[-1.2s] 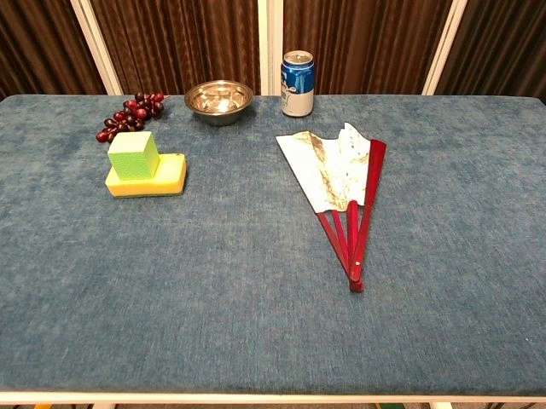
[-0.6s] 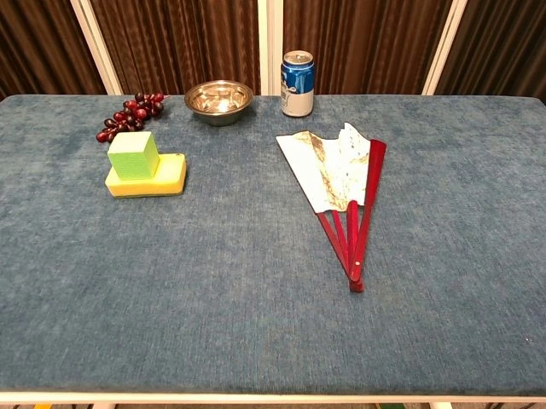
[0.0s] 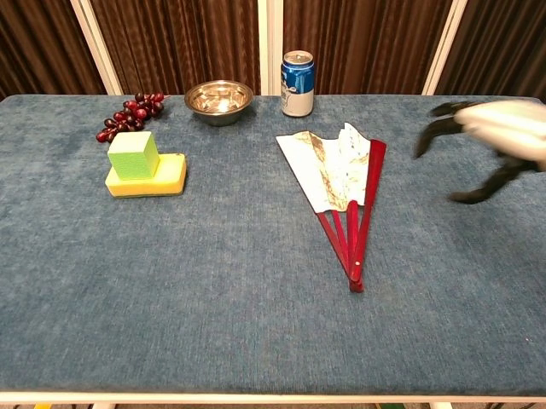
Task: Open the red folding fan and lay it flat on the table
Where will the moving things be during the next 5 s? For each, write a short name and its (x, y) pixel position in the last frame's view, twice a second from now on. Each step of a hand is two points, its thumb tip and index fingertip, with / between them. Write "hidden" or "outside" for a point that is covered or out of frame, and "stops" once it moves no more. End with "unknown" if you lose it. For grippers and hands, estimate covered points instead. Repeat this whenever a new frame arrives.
red folding fan: (337, 185) (335, 184) (325, 180) (317, 158) (308, 86) (277, 23) (245, 28) (232, 34) (232, 38) (242, 41) (250, 41)
left robot hand: outside outside outside outside outside (127, 59)/(123, 18) (201, 74)/(186, 33) (224, 74)/(198, 44) (215, 62)/(192, 49) (193, 63)/(168, 47) (151, 64)/(125, 45)
right robot hand: (450, 197)/(417, 156) (383, 204)/(362, 175) (358, 191)/(346, 179) (342, 154)/(331, 147) (332, 115)/(320, 104) outside outside (228, 4)/(225, 0) (223, 6)/(224, 0) (244, 2)/(248, 0) outside

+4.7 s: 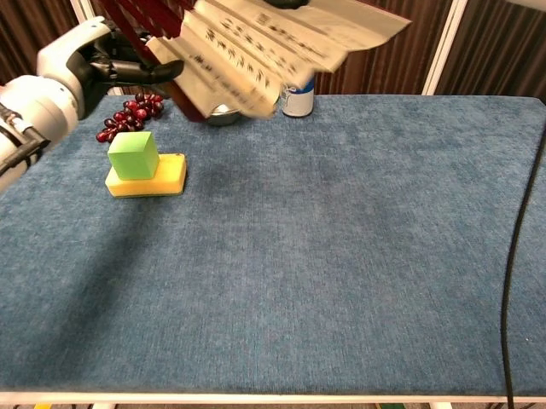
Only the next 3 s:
red folding fan: (247, 41) (252, 41) (286, 32) (320, 65) (355, 146) (365, 196) (365, 204)
left robot hand: (183, 66)/(154, 44) (130, 63)/(106, 46) (108, 51)/(87, 41) (135, 76)/(119, 60) (160, 129)/(175, 33) (148, 128)/(167, 5) outside
right robot hand: (264, 0)/(267, 0) outside (379, 0)/(394, 0) (444, 32)/(464, 11) (496, 111)/(455, 20) outside outside

